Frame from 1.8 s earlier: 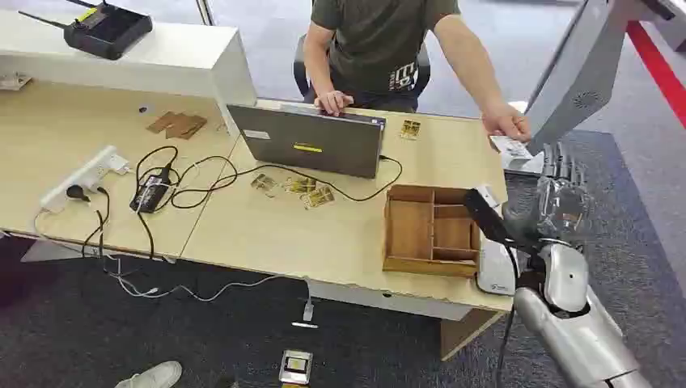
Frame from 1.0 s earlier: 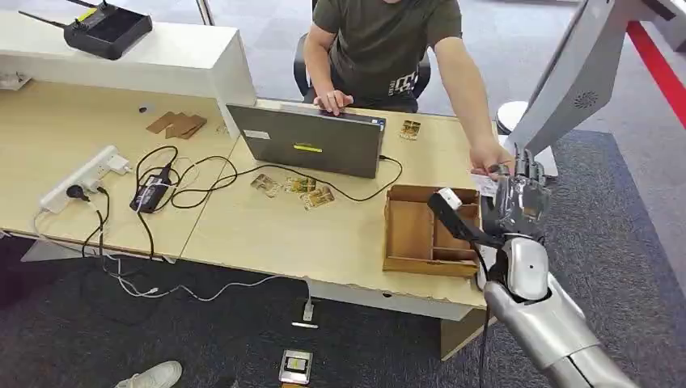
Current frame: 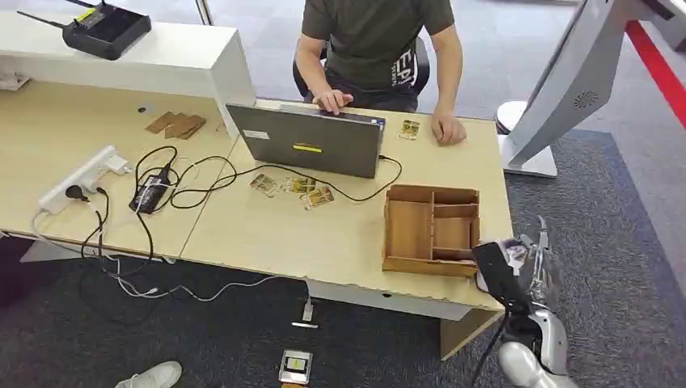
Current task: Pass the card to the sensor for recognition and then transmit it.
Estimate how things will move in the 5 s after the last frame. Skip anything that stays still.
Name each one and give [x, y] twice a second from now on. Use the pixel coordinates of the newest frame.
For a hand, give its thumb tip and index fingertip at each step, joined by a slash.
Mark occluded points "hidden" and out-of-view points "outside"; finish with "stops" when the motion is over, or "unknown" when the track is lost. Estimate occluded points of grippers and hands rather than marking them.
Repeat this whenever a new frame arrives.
white card: [516, 255] [510, 271] [501, 276] [480, 242] [459, 208] [448, 190] [442, 189] [436, 178] [435, 103] [439, 131] [439, 137]
robot hand: [510, 263]/[522, 238] [504, 277]/[514, 257] [495, 282]/[503, 265] [475, 250]/[479, 232] [456, 218]/[454, 198] [447, 198]/[444, 176] [441, 198]/[440, 175] [430, 191]/[439, 163] [442, 201]/[476, 138] [448, 251]/[473, 186] [447, 279]/[465, 217]
human hand on the right: [437, 138]/[445, 143] [434, 137]/[442, 143] [431, 136]/[439, 143] [431, 136]/[439, 143] [431, 136]/[439, 143] [426, 132]/[435, 142] [419, 141]/[431, 157] [420, 149]/[431, 168] [431, 100]/[438, 105] [427, 121]/[442, 136] [432, 137]/[443, 149]

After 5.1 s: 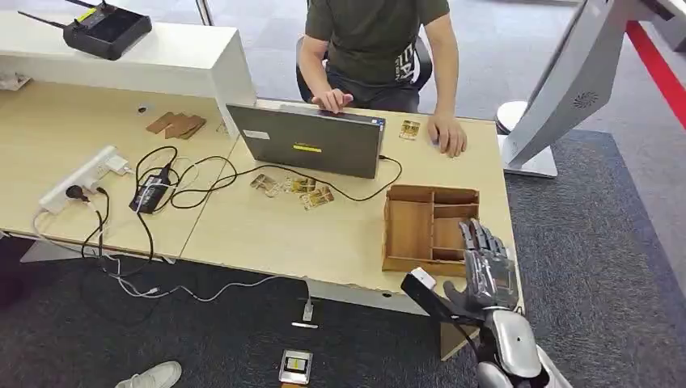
brown card sleeve: [454, 254] [454, 254] [454, 254] [454, 254] [454, 254] [456, 252] [458, 250] [457, 241] [433, 207] hidden hidden
robot hand: [447, 284]/[463, 223] [444, 289]/[461, 232] [446, 288]/[462, 232] [448, 286]/[465, 229] [450, 279]/[465, 228] [452, 271]/[462, 231] [455, 263]/[460, 234] [456, 249]/[460, 224] [433, 208]/[431, 186] [418, 152]/[429, 111] [399, 146]/[411, 101]
human hand on the right: [433, 140]/[443, 151] [434, 141]/[443, 151] [434, 141]/[443, 151] [434, 141]/[443, 151] [434, 141]/[443, 151] [434, 141]/[443, 151] [434, 141]/[443, 151] [434, 141]/[443, 151] [435, 123]/[444, 132] [412, 130]/[422, 137] [398, 135]/[408, 145]

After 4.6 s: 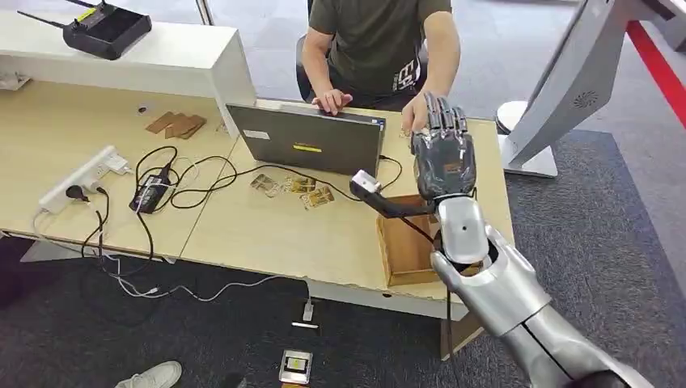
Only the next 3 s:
robot hand: [416, 140]/[430, 94] [395, 148]/[406, 103] [374, 155]/[382, 112] [360, 162]/[367, 121] [381, 159]/[392, 123] [402, 142]/[416, 110] [420, 163]/[442, 101]
human hand on the right: [406, 133]/[417, 139] [396, 136]/[406, 146] [386, 139]/[395, 152] [379, 148]/[389, 163] [395, 159]/[404, 174] [413, 133]/[425, 146] [445, 106]/[456, 117]

